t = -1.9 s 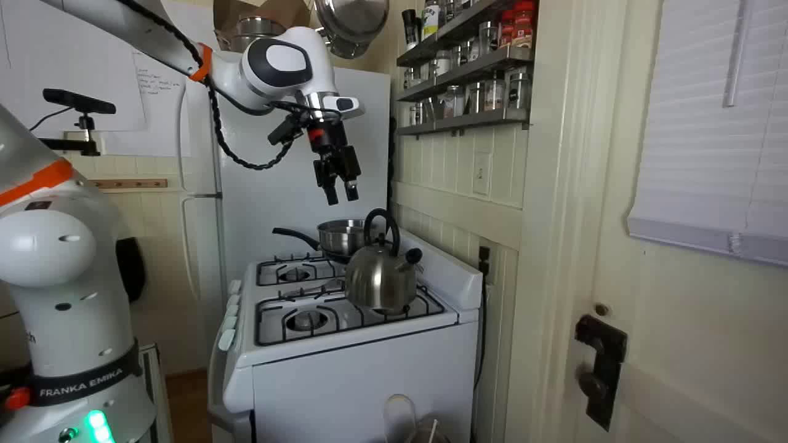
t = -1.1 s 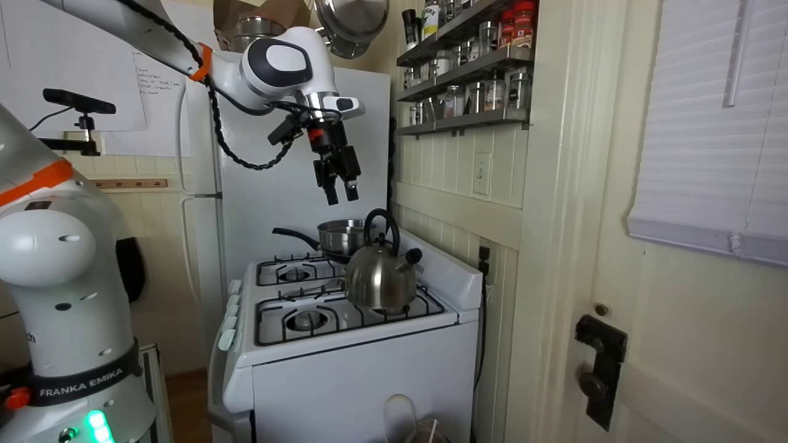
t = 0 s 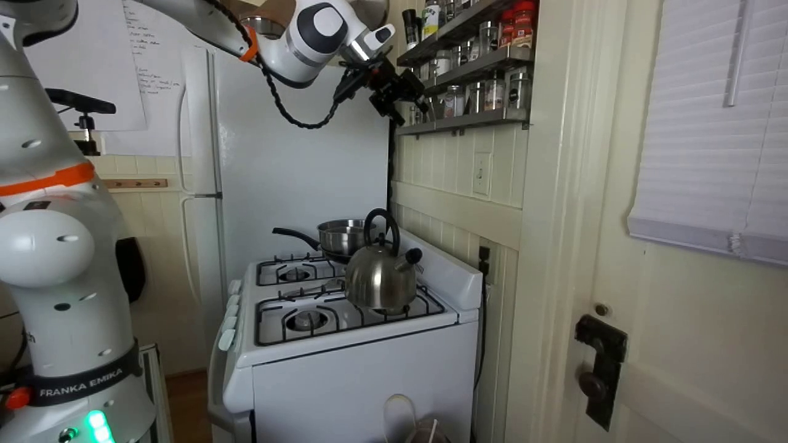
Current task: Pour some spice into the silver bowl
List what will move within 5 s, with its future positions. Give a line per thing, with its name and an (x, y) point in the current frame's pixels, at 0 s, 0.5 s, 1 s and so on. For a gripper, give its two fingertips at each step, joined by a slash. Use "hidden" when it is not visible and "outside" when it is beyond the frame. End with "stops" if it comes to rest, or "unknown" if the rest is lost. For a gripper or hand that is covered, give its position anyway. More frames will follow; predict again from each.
gripper: (426, 112)/(404, 125) (428, 108)/(406, 119) (440, 99)/(417, 111) (453, 97)/(430, 107) (454, 95)/(431, 102) (458, 97)/(434, 103) (456, 98)/(437, 104) (459, 95)/(439, 101) (458, 98)/(446, 102) stops

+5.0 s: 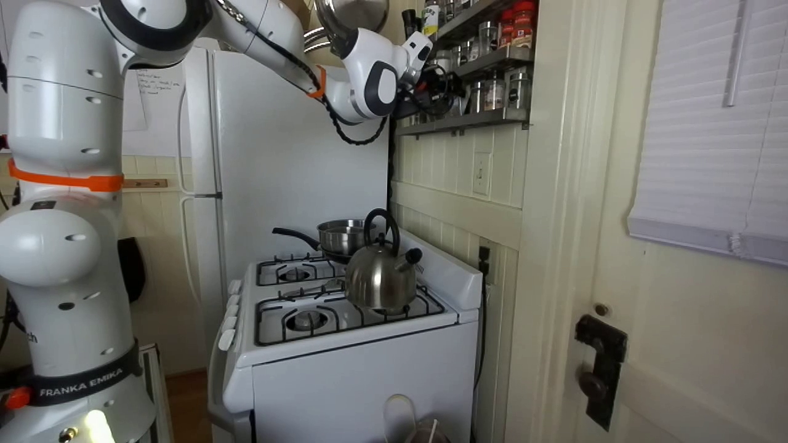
glass spice jar: (454, 102) (452, 99) (450, 96) (445, 96) (442, 98) (438, 100) (436, 102) (427, 98) (406, 87) (388, 93) (372, 117)
gripper: (463, 95)/(450, 100) (456, 96)/(444, 102) (458, 94)/(446, 102) (450, 96)/(439, 103) (447, 96)/(436, 103) (443, 96)/(432, 103) (440, 98)/(430, 106) (430, 87)/(421, 96) (414, 79)/(403, 86) (381, 83)/(369, 87) (363, 131)/(350, 133)

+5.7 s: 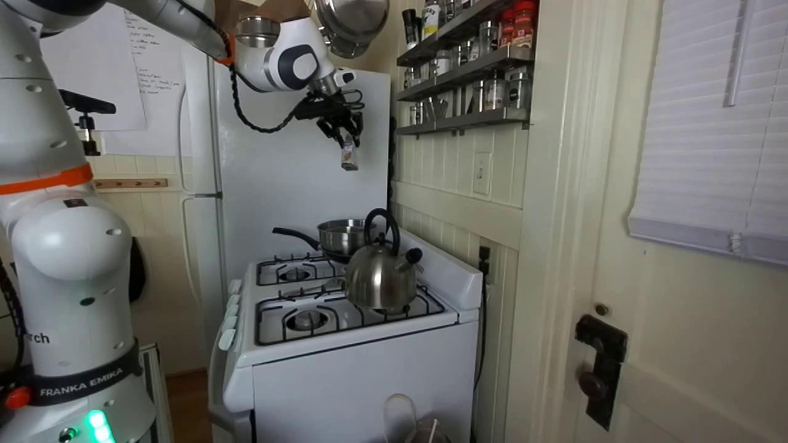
glass spice jar: (348, 153) (335, 173) (341, 187) (343, 192) (345, 196) (348, 205) (351, 203) (358, 192) (366, 170) (372, 145) (372, 126)
gripper: (358, 146)/(345, 148) (345, 169)/(331, 169) (351, 184)/(336, 182) (352, 193)/(338, 190) (354, 192)/(339, 190) (354, 204)/(341, 202) (355, 201)/(342, 198) (366, 189)/(353, 188) (371, 166)/(358, 167) (380, 139)/(367, 142) (381, 115)/(370, 120)

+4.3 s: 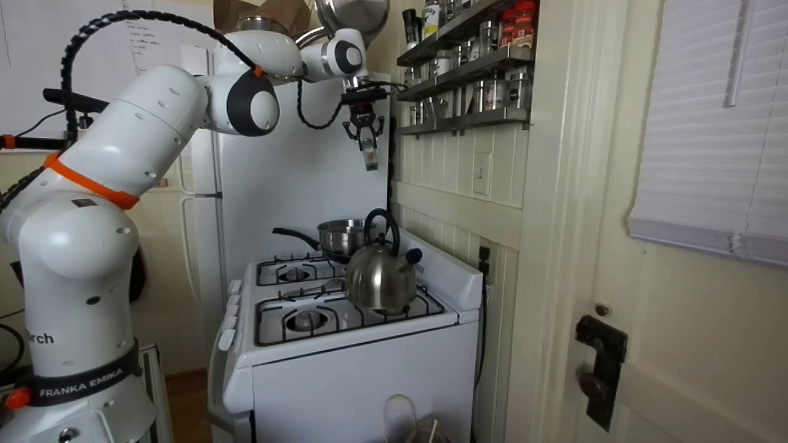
glass spice jar: (369, 154) (375, 129) (367, 120) (357, 115) (369, 111) (381, 106) (393, 102) (405, 101) (417, 100) (429, 94) (438, 85)
gripper: (376, 148)/(363, 151) (382, 121)/(371, 125) (372, 115)/(360, 118) (363, 108)/(352, 112) (363, 105)/(352, 110) (380, 100)/(370, 104) (399, 91)/(388, 96) (414, 94)/(403, 99) (420, 92)/(408, 99) (431, 85)/(420, 92) (438, 75)/(427, 83)

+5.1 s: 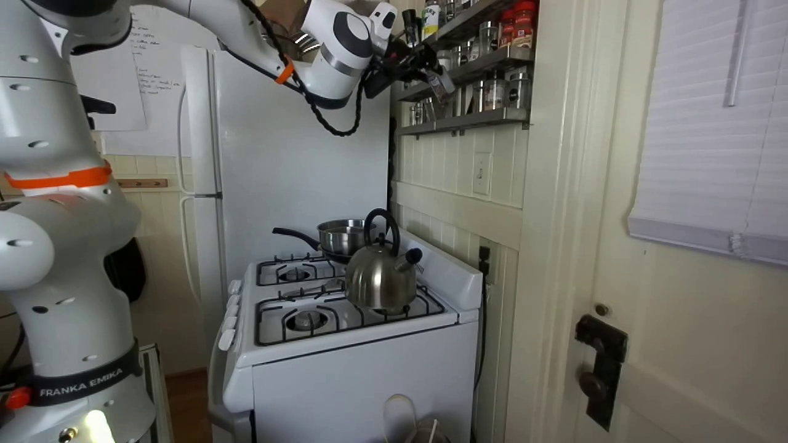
glass spice jar: (441, 82) (441, 85) (442, 87) (440, 94) (444, 91) (446, 93) (450, 95) (453, 99) stops
gripper: (440, 73)/(429, 81) (440, 76)/(429, 84) (440, 80)/(429, 87) (438, 86)/(428, 93) (440, 82)/(430, 89) (445, 81)/(434, 88) (448, 86)/(438, 93) (452, 92)/(441, 99) (454, 96)/(443, 103) stops

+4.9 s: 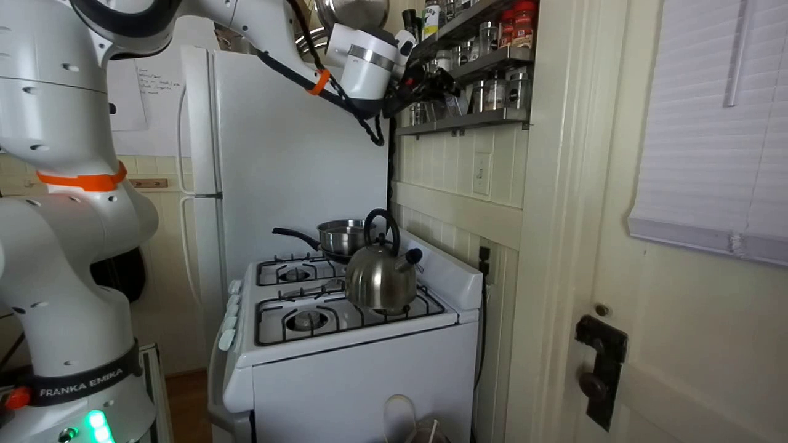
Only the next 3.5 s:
gripper: (458, 95)/(448, 101) (463, 94)/(453, 100) (468, 94)/(457, 100) (468, 96)/(458, 100) (466, 97)/(455, 100) (460, 107)/(441, 111) (456, 107)/(438, 114) (421, 111)/(403, 113)

